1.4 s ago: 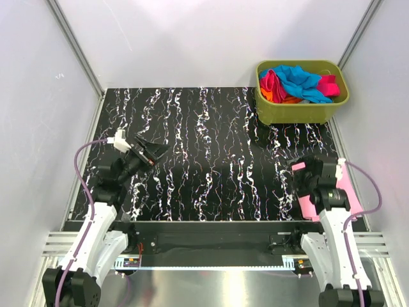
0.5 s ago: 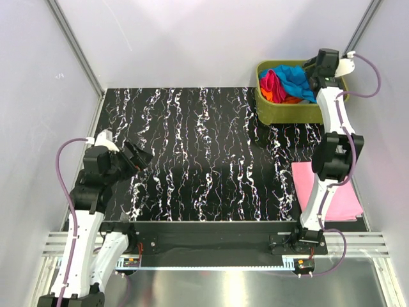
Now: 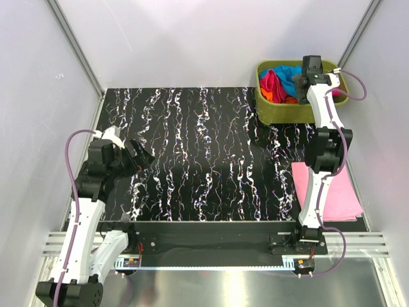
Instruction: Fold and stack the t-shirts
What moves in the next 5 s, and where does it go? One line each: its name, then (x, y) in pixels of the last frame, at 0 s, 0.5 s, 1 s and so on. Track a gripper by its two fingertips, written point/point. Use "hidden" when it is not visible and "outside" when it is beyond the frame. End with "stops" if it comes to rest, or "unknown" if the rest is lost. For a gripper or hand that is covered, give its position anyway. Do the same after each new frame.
blue t-shirt: (297, 82) (295, 79) (294, 75) (298, 67) (291, 49) (242, 67) (187, 140) (210, 165) (207, 167) (210, 169) (210, 169)
robot's left gripper: (134, 166)/(153, 157) (131, 166)/(151, 158) (130, 165)/(151, 159) (131, 165)/(152, 159) (134, 165)/(154, 160) (138, 167)/(156, 160) (119, 162)/(138, 154) (156, 162)/(171, 153) (171, 161)/(186, 154) (162, 156)/(178, 149) (158, 140)/(172, 137)
robot's right gripper: (296, 84)/(300, 98) (297, 91)/(298, 92) (306, 69)/(306, 69) (316, 48)/(316, 48) outside (211, 22)/(211, 22) (230, 91)/(230, 91) (235, 168)/(235, 168) (214, 182)/(227, 182) (235, 153)/(249, 159) (241, 157)/(251, 160)

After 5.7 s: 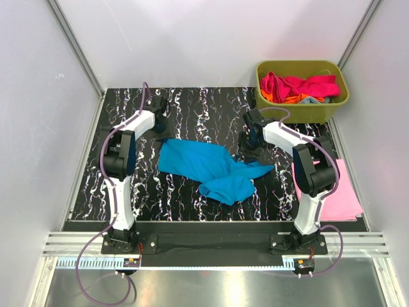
blue t-shirt: (210, 169) (198, 143) (192, 124) (194, 122) (191, 103) (191, 101) (194, 154) (196, 157) (197, 156) (196, 147) (194, 139)
robot's left gripper: (164, 142)/(165, 141) (153, 117)/(153, 117) (102, 109)/(102, 109) (109, 116)/(109, 116) (94, 42)/(94, 42) (104, 113)/(106, 112) (91, 169)/(104, 151) (155, 167)/(167, 159) (161, 169)/(171, 161) (158, 155)/(167, 146) (133, 158)/(145, 148)
robot's right gripper: (236, 160)/(245, 163) (239, 142)/(239, 142) (252, 91)/(252, 91) (258, 108)/(258, 108) (255, 37)/(255, 37) (249, 96)/(249, 96) (223, 175)/(235, 179) (244, 166)/(255, 172) (242, 164)/(252, 167) (233, 136)/(244, 137) (239, 129)/(255, 129)

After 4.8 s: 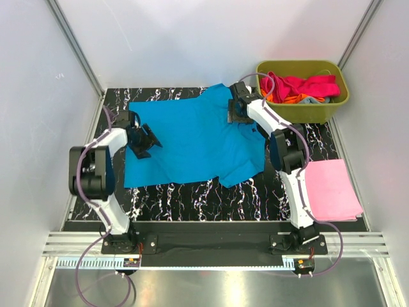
robot's left gripper: (151, 155)/(161, 146) (120, 186)/(128, 176) (121, 193)/(127, 183) (124, 187)/(127, 183) (129, 181)/(129, 181) (130, 184)/(130, 184) (131, 183)/(131, 183) (131, 183)/(131, 183) (128, 179)/(128, 179) stops
robot's right gripper: (233, 123)/(246, 124) (243, 137)/(259, 140) (246, 169)/(259, 172) (248, 171)/(260, 175) (248, 178)/(261, 183) (253, 173)/(262, 178) (252, 171)/(258, 174) (255, 172)/(255, 172) (254, 164)/(254, 164) (255, 173)/(255, 173) (255, 175)/(256, 176)

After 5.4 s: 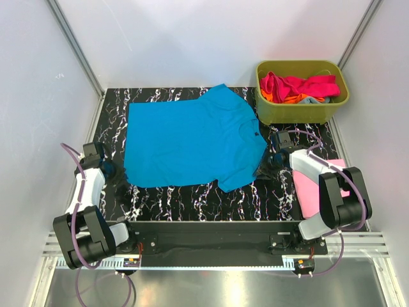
blue t-shirt: (194, 141) (194, 141) (194, 135) (194, 125) (194, 132) (194, 136) (194, 137) (194, 137) (194, 137) (194, 137) (202, 122)
robot's left gripper: (126, 177)/(126, 177) (126, 178)/(126, 178) (118, 158)/(118, 158) (113, 144)/(113, 144) (119, 159)/(119, 159) (123, 169)/(123, 169) (123, 169)/(123, 169) (124, 169)/(124, 169) (124, 169)/(124, 169) (124, 169)/(124, 169) (116, 143)/(116, 143)
robot's right gripper: (254, 175)/(257, 177) (256, 177)/(256, 177) (256, 126)/(256, 126) (261, 115)/(261, 115) (254, 156)/(257, 158) (247, 174)/(253, 178) (248, 171)/(253, 174) (246, 172)/(250, 173) (247, 175)/(250, 177) (247, 176)/(247, 176) (254, 109)/(254, 109)

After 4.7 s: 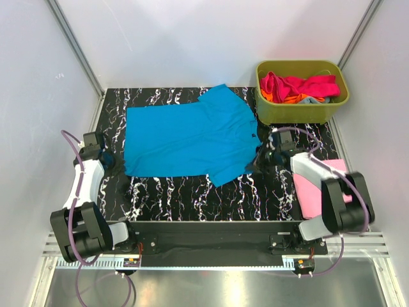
blue t-shirt: (194, 137) (208, 111) (188, 87) (206, 134) (202, 162) (192, 165) (191, 166) (189, 161) (189, 164) (190, 168) (191, 170)
robot's left gripper: (124, 169)/(124, 169) (104, 110)/(104, 110) (58, 66)/(58, 66) (13, 87)/(13, 87) (104, 124)/(104, 124) (110, 139)/(110, 139) (113, 141)/(113, 141) (105, 139)/(105, 139) (107, 142)/(107, 142) (108, 149)/(108, 149) (114, 165)/(114, 165)
robot's right gripper: (246, 168)/(246, 168) (265, 72)/(265, 72) (317, 22)/(317, 22) (380, 16)/(380, 16) (264, 62)/(264, 62) (246, 90)/(246, 90) (243, 94)/(243, 94) (235, 82)/(235, 82) (231, 94)/(231, 94) (237, 102)/(237, 102) (242, 116)/(242, 116)

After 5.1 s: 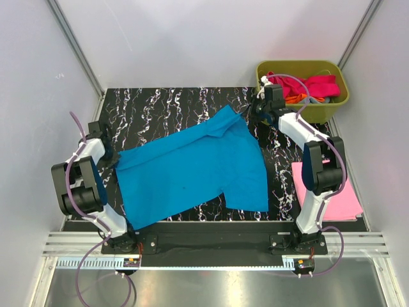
blue t-shirt: (191, 170) (192, 171) (192, 172) (192, 172) (190, 171) (188, 171) (185, 167) (181, 161) stops
robot's left gripper: (114, 167)/(114, 167) (116, 171)/(116, 171) (117, 173)/(117, 173) (111, 181)/(117, 175) (115, 170)/(119, 166) (121, 170)/(125, 166) (115, 157)/(119, 153) (111, 152)/(118, 146) (109, 155)/(116, 148) (173, 155)/(176, 152) (208, 147)/(211, 144)
robot's right gripper: (243, 116)/(243, 116) (246, 115)/(246, 115) (247, 119)/(247, 119) (252, 127)/(256, 128) (229, 114)/(238, 115) (222, 120)/(230, 121) (222, 118)/(230, 119) (225, 111)/(234, 112) (218, 122)/(228, 123) (229, 139)/(236, 139) (245, 135)/(252, 137)

